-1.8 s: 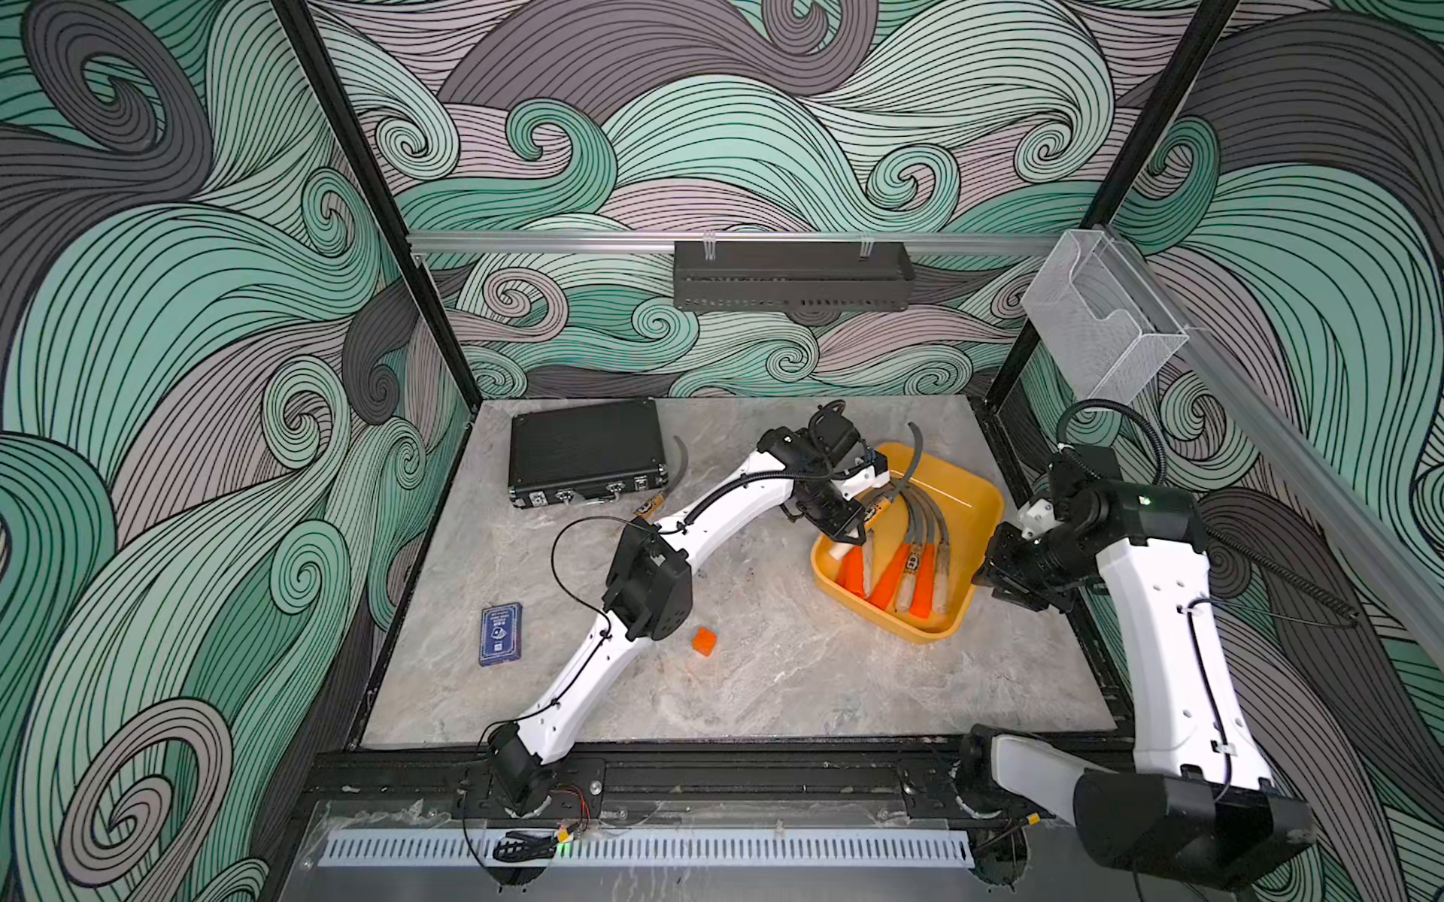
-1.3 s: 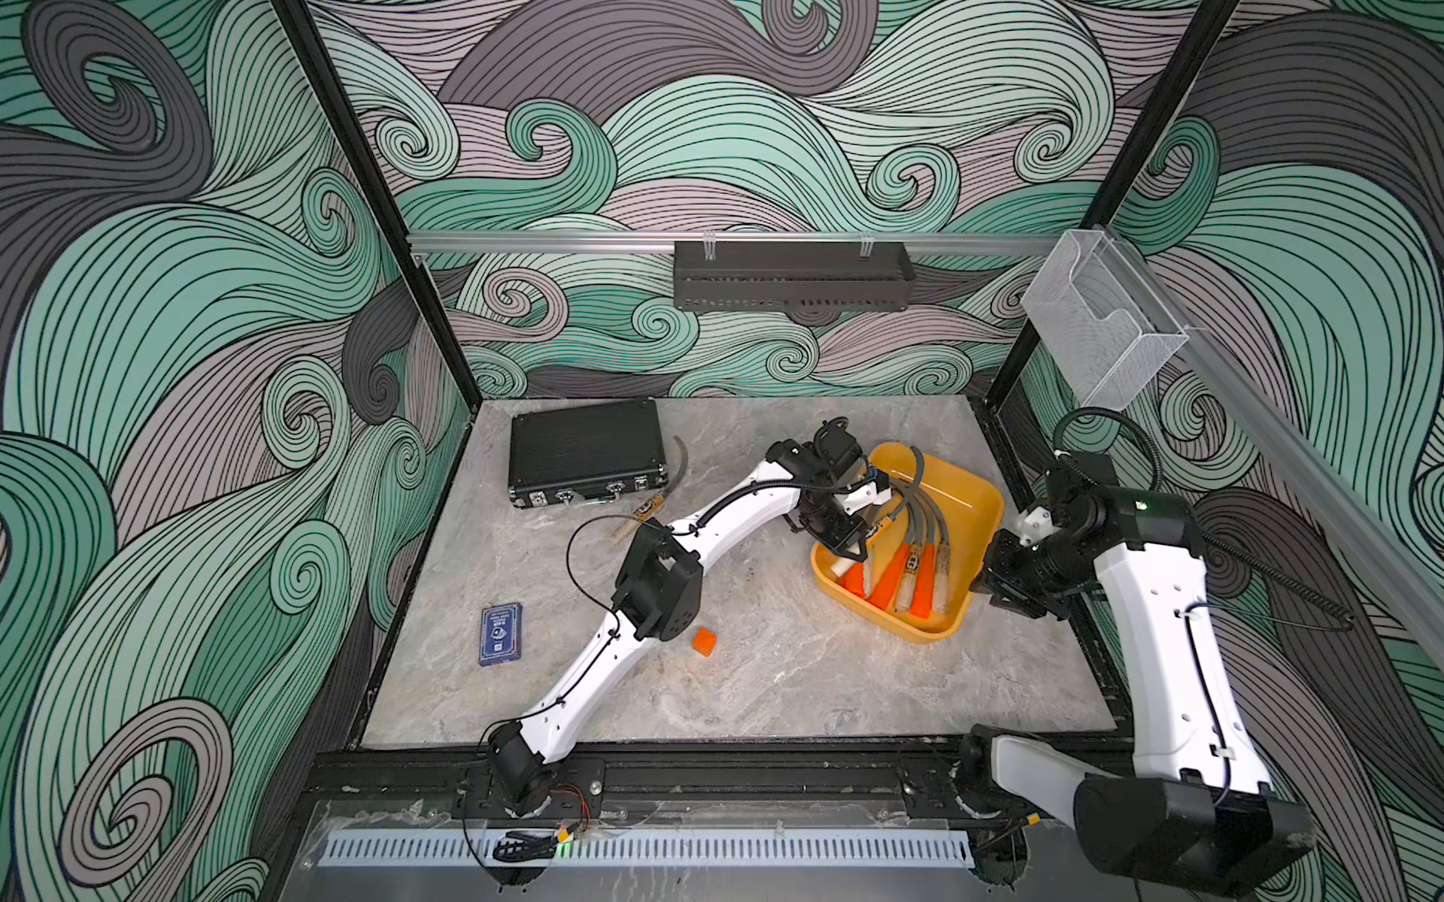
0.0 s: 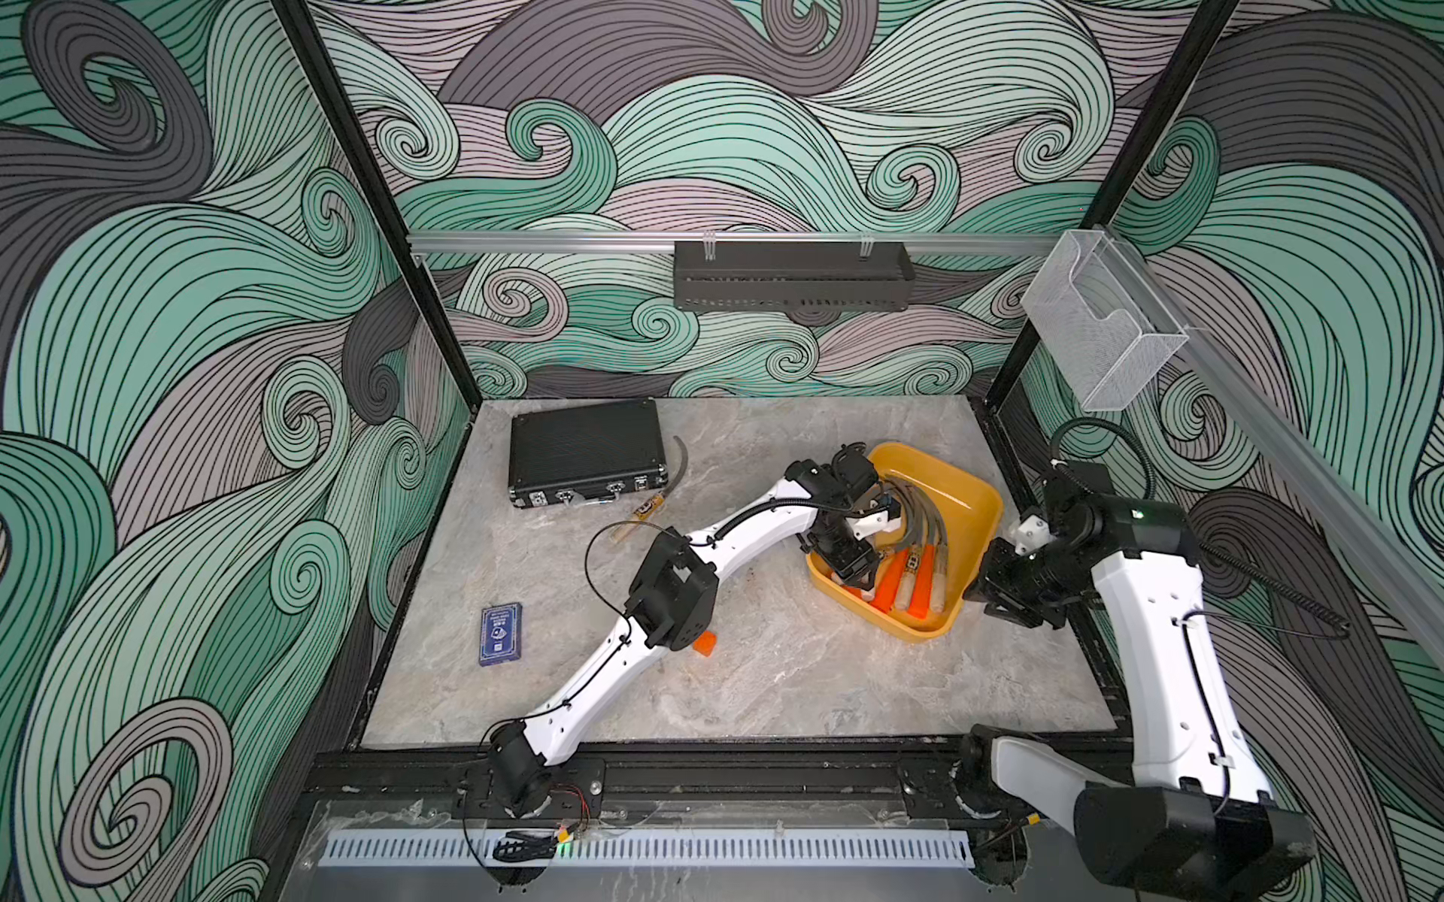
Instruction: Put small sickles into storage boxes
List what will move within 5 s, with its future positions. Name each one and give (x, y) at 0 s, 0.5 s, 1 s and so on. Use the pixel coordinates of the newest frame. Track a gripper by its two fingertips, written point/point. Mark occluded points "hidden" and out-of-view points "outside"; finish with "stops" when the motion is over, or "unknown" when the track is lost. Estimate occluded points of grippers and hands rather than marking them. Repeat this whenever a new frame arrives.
robot's left gripper: (848, 563)/(870, 586) (847, 525)/(876, 559) (746, 461)/(780, 490) (627, 528)/(662, 549) (617, 514)/(649, 532) (620, 523)/(643, 536) (623, 525)/(638, 534) (626, 526)/(635, 532) (631, 528)/(641, 534) (636, 525)/(645, 530) (650, 515)/(659, 520)
robot's right gripper: (965, 596)/(985, 609) (965, 594)/(984, 608) (960, 580)/(978, 593) (932, 563)/(948, 575) (925, 553)/(941, 564) (925, 554)/(940, 566) (925, 555)/(941, 567) (926, 560)/(941, 571) stops

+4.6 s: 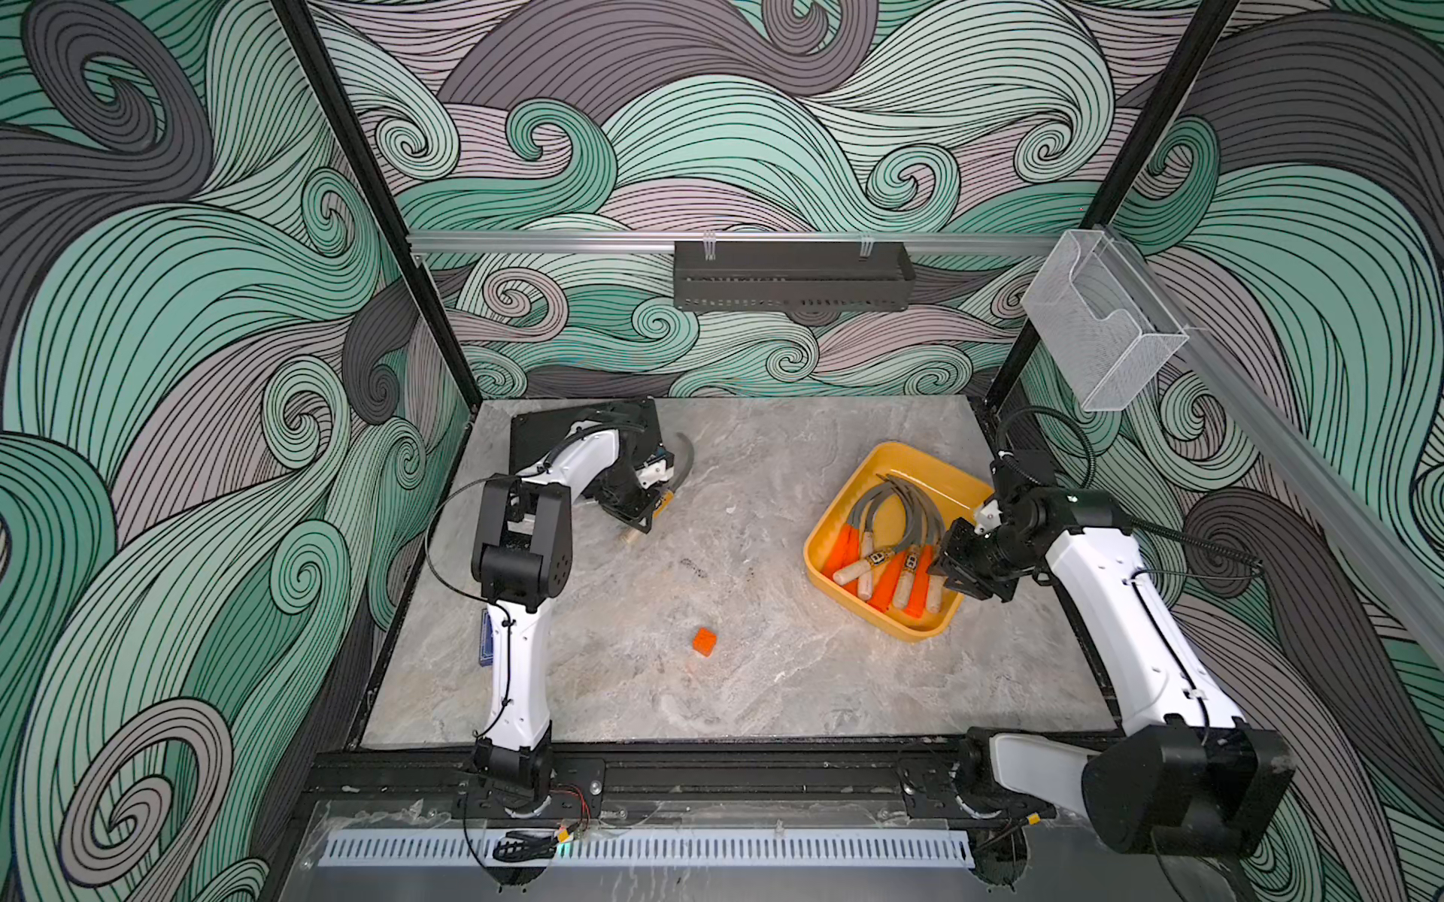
wooden-handled sickle: (663, 487) (692, 470) (750, 451) (816, 466) (866, 485) (887, 499) (892, 516) (890, 526) (888, 530) stops
robot's left gripper: (637, 525)/(646, 530) (659, 507)/(668, 512) (716, 484)/(724, 491) (781, 501)/(789, 509) (827, 528)/(835, 536) (846, 546)/(854, 555) (849, 552)/(857, 561) (844, 560)/(852, 569) (844, 559)/(851, 568) (842, 557)/(851, 568) (841, 547)/(863, 573)
robot's right gripper: (928, 571)/(944, 582) (932, 562)/(948, 574) (957, 544)/(975, 556) (973, 572)/(992, 585) (972, 610)/(991, 623) (974, 633)/(993, 647) (973, 638)/(992, 653) stops

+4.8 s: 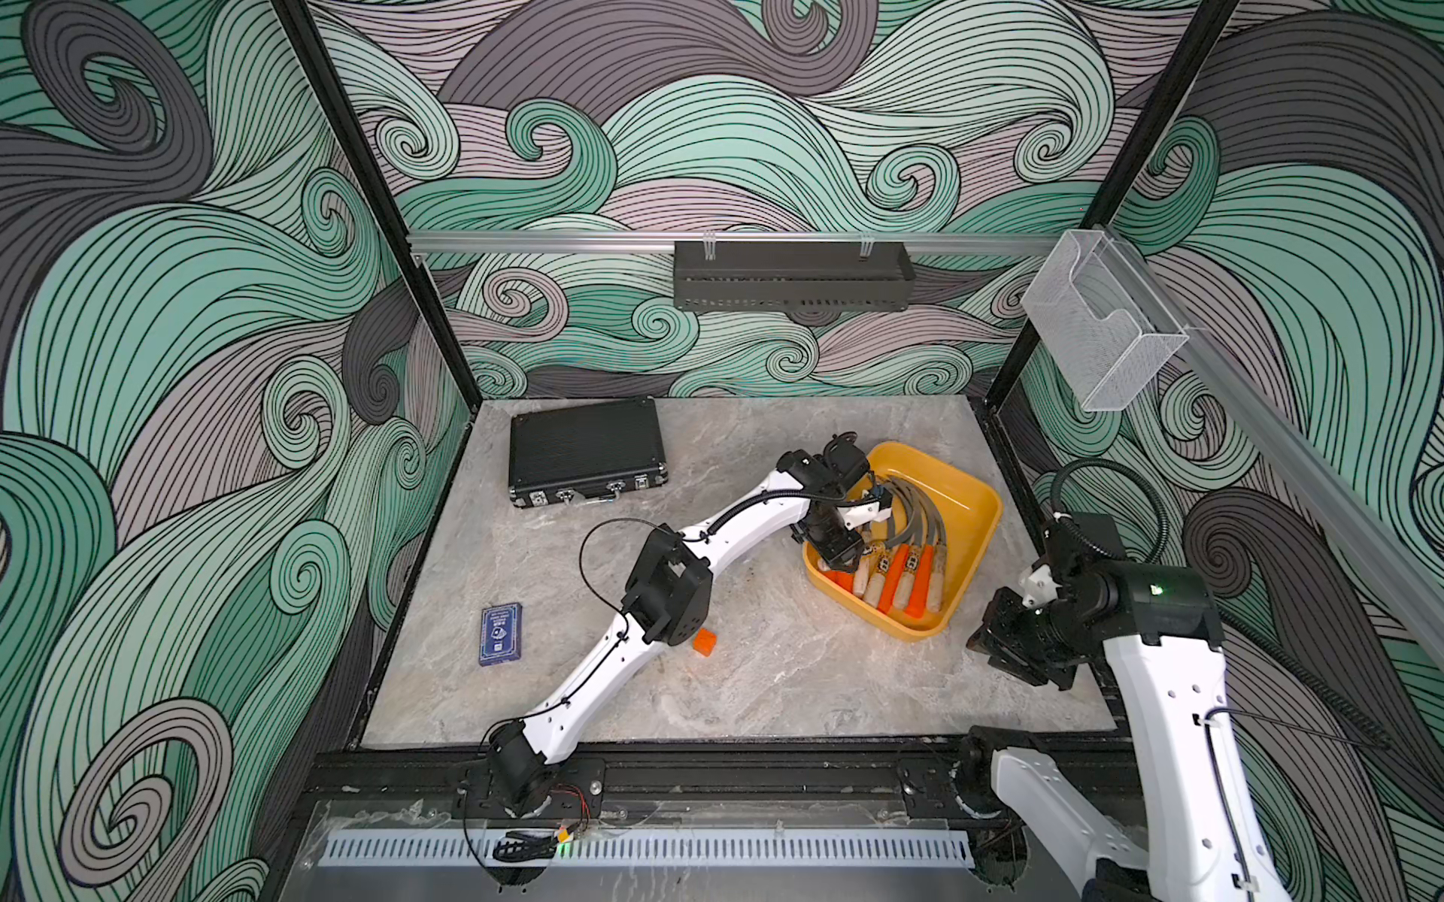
robot's left gripper: (840, 553)/(855, 570) (841, 540)/(866, 570) (823, 420)/(858, 465) (625, 391)/(671, 410) (550, 424)/(601, 429) (549, 429)/(600, 434) (537, 428)/(590, 432) (487, 487)/(541, 470) (512, 527)/(562, 510) (526, 531)/(580, 524) (539, 525)/(591, 524)
robot's right gripper: (969, 643)/(989, 658) (967, 638)/(988, 653) (957, 597)/(980, 614) (951, 568)/(973, 580) (955, 571)/(975, 580) (957, 568)/(975, 576) (955, 563)/(974, 571) (971, 505)/(995, 516) (975, 440)/(1032, 461) (956, 499)/(1016, 511) (934, 526)/(988, 537)

